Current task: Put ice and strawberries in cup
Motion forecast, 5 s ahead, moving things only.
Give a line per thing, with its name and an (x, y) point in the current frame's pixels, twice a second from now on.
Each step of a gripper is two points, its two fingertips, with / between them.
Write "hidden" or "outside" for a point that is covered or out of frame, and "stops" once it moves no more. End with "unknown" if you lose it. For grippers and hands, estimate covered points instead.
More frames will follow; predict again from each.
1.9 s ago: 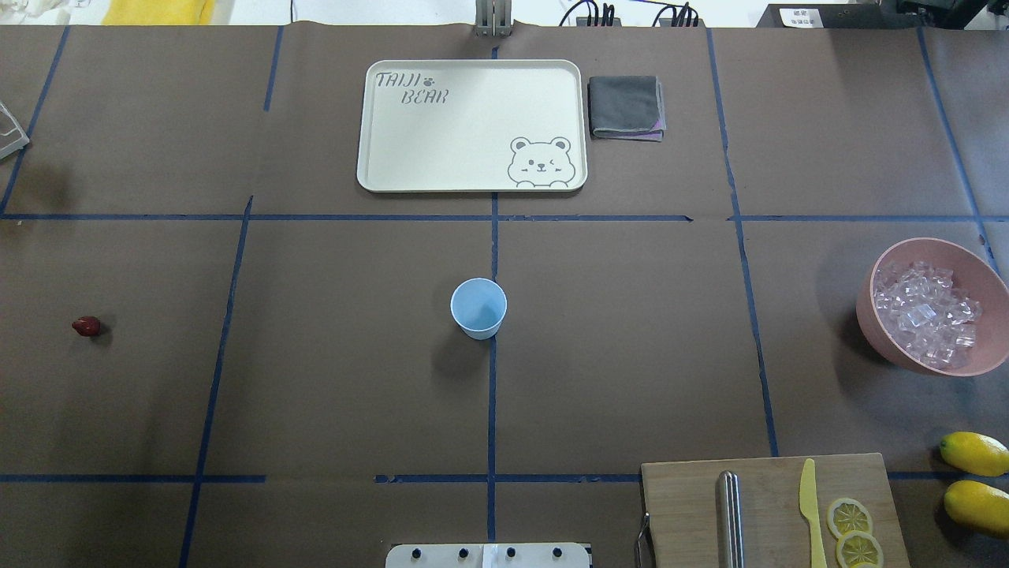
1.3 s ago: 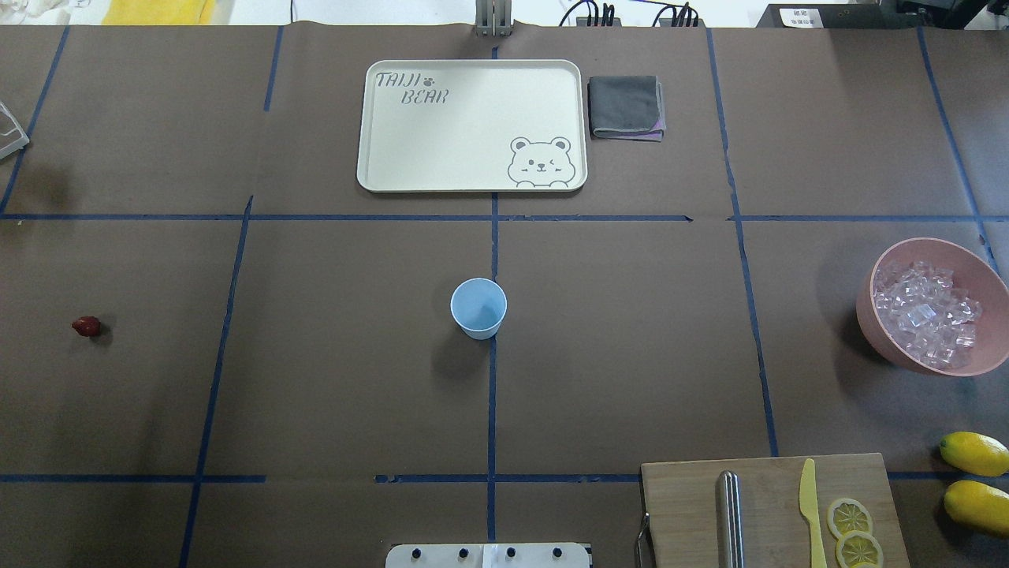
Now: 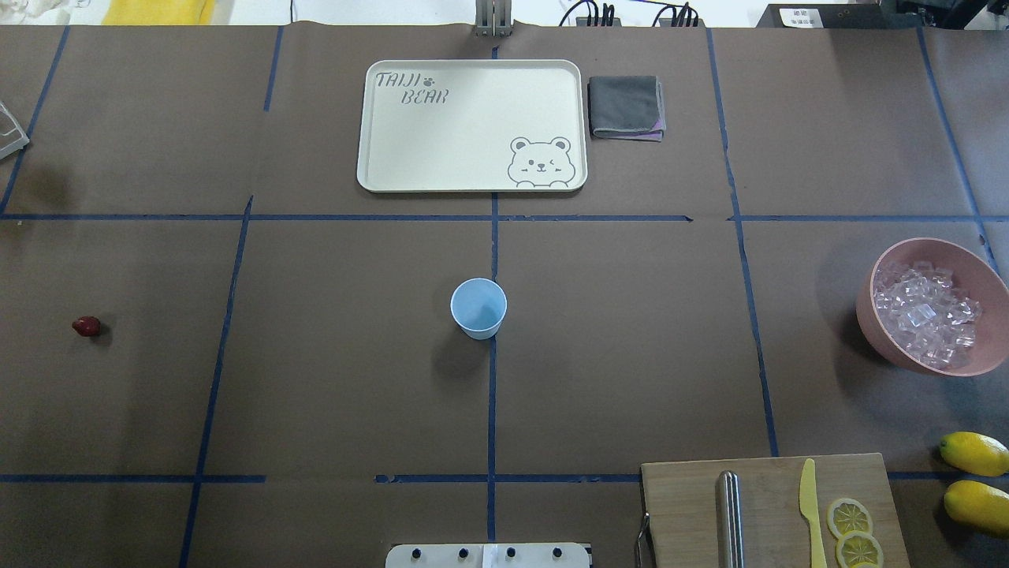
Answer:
robot's right gripper: outside (979, 240)/outside (950, 269)/outside (924, 299)/(981, 330) (911, 295)/(963, 325) (904, 291)/(956, 320) (898, 296)/(950, 325) (896, 303)/(945, 329) (900, 305)/(942, 328) (902, 306)/(938, 326) (908, 312)/(927, 322)

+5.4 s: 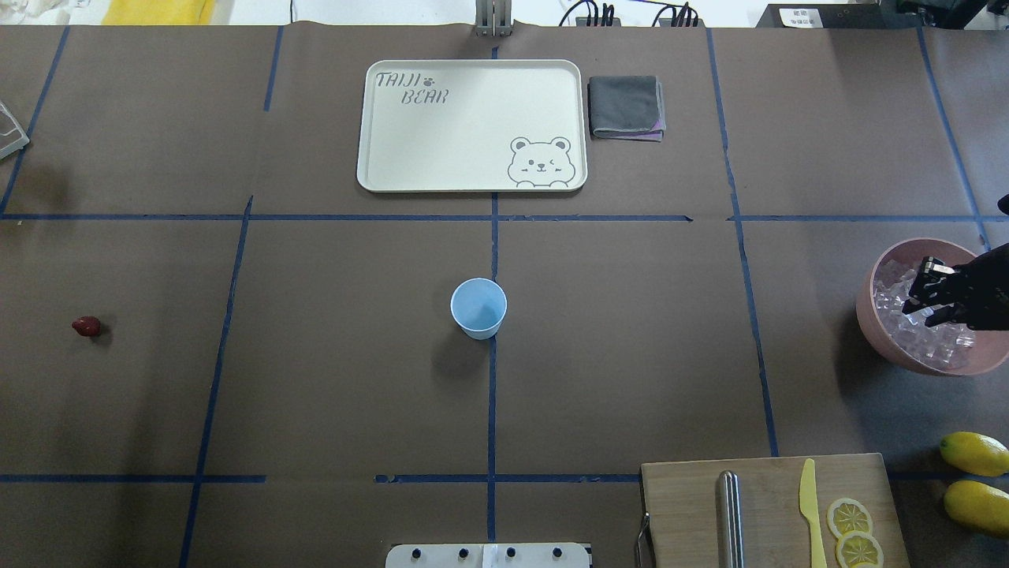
clear ice cube: (919, 316) (894, 303) (786, 276) (646, 265) (522, 278) (490, 297) (487, 304) (484, 311) stops
robot's right gripper: (906, 310)/(925, 320) (897, 299)/(916, 310) (797, 260)/(815, 272) (592, 258)/(610, 270) (492, 275)/(510, 286) (477, 293)/(498, 306) (471, 284)/(508, 305) (576, 228)/(614, 250) (749, 221)/(791, 230) (906, 259)/(948, 248) (961, 294)/(1004, 272)

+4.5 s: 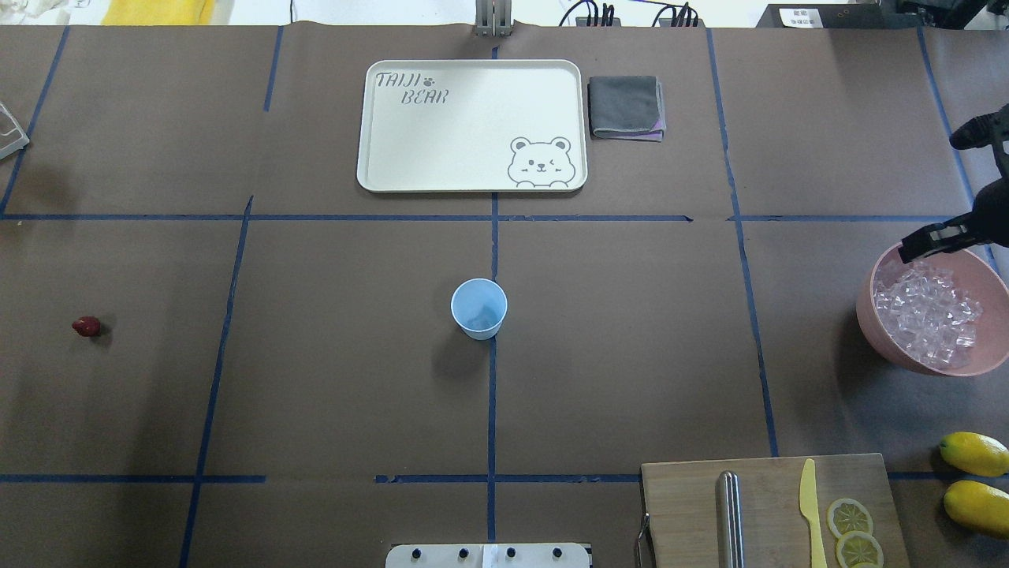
clear ice cube: (951, 320) (951, 320) (951, 320) (951, 320) (951, 320) (951, 320) (950, 319) (945, 307) (889, 279) (660, 276) (517, 290)
robot's right gripper: (897, 254)/(939, 246) (960, 293)/(1002, 271) (955, 303)/(1000, 279) (941, 320)/(981, 298) (943, 324)/(978, 304) (941, 326)/(972, 307) (946, 320)/(959, 312) (937, 301)/(950, 294) (813, 269)/(828, 266) (601, 274)/(617, 276) (489, 288)/(504, 292)

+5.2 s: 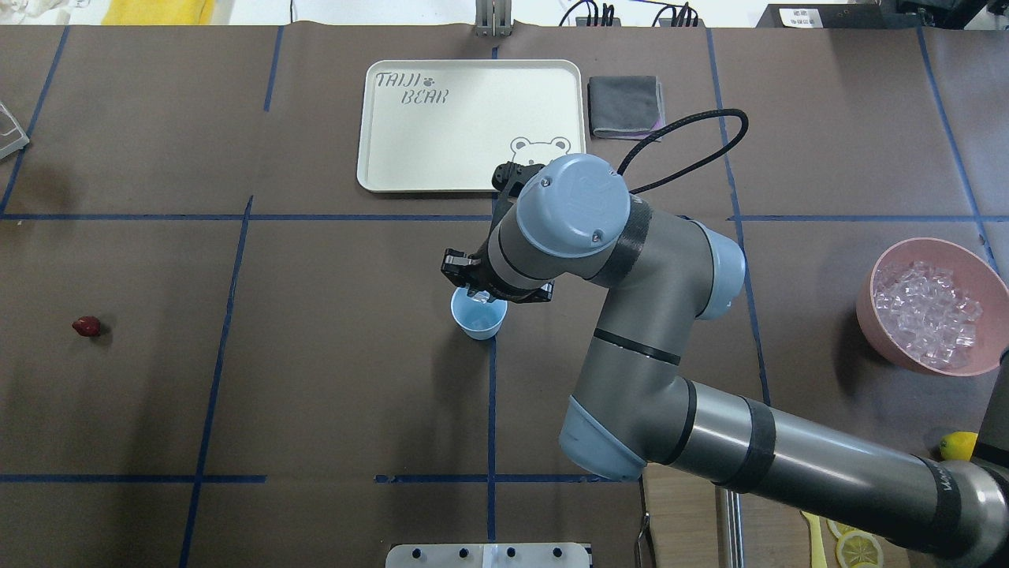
robot's right gripper: (474, 291)/(489, 295) (460, 296)/(482, 302) (460, 287)/(506, 299) (608, 244)/(653, 255) (787, 237)/(833, 241) (886, 263)/(940, 262) (909, 277)/(962, 274) (897, 285)/(947, 280) (896, 290)/(940, 286) (891, 289)/(928, 285) (902, 288)/(918, 286)

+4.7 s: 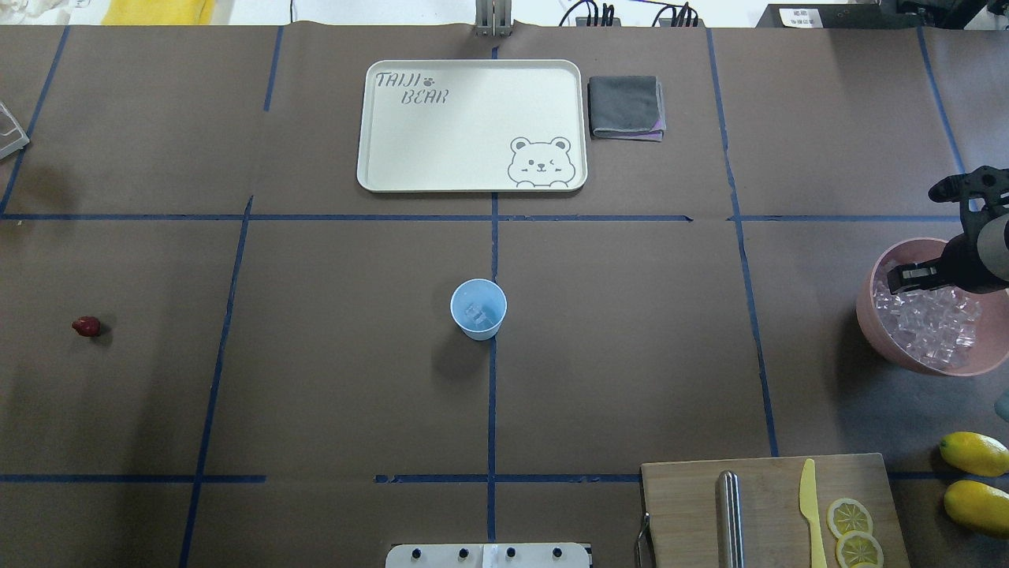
clear ice cube: (895, 292) (891, 284) (883, 275) (784, 245) (589, 271) hidden hidden hidden hidden (471, 316) (471, 316)
robot's left gripper: outside outside outside outside outside outside outside outside outside (33, 293)/(92, 289) (64, 315)/(122, 310)
robot's right gripper: (893, 288)/(926, 284) (904, 287)/(919, 285) (874, 264)/(889, 264) (724, 235)/(738, 241) (546, 257)/(560, 264) (475, 299)/(489, 306) (470, 301)/(484, 307) (462, 295)/(495, 310) (498, 240)/(553, 267) (670, 168)/(733, 191) (702, 163)/(764, 181)

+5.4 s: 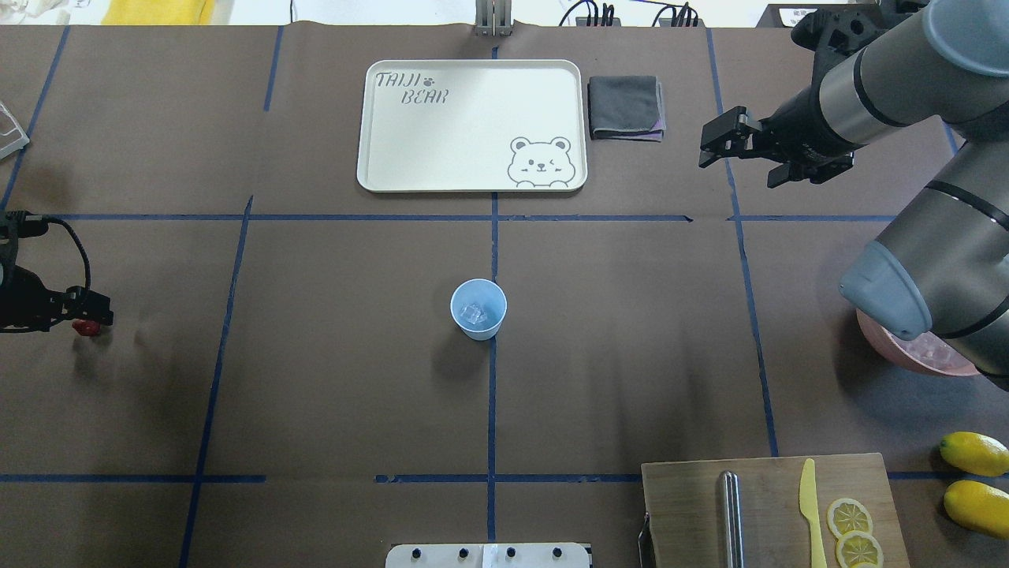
red strawberry: (87, 327) (87, 327) (87, 327) (88, 327) (90, 327) (108, 315) (193, 299) (356, 280) (441, 294) (463, 303) (479, 311)
robot's left gripper: (50, 324)/(109, 319) (53, 321)/(106, 317) (61, 320)/(109, 316) (72, 321)/(106, 318) (76, 323)/(108, 321) (86, 322)/(106, 320) (185, 279)/(203, 274) (353, 280)/(370, 271) (436, 293)/(454, 285) (462, 310)/(480, 303) (460, 307)/(483, 298)
robot's right gripper: (702, 162)/(765, 181) (702, 162)/(765, 181) (702, 163)/(765, 181) (704, 163)/(766, 182) (704, 164)/(766, 183) (704, 163)/(766, 183) (724, 159)/(787, 178) (774, 152)/(837, 169) (781, 152)/(845, 168) stops

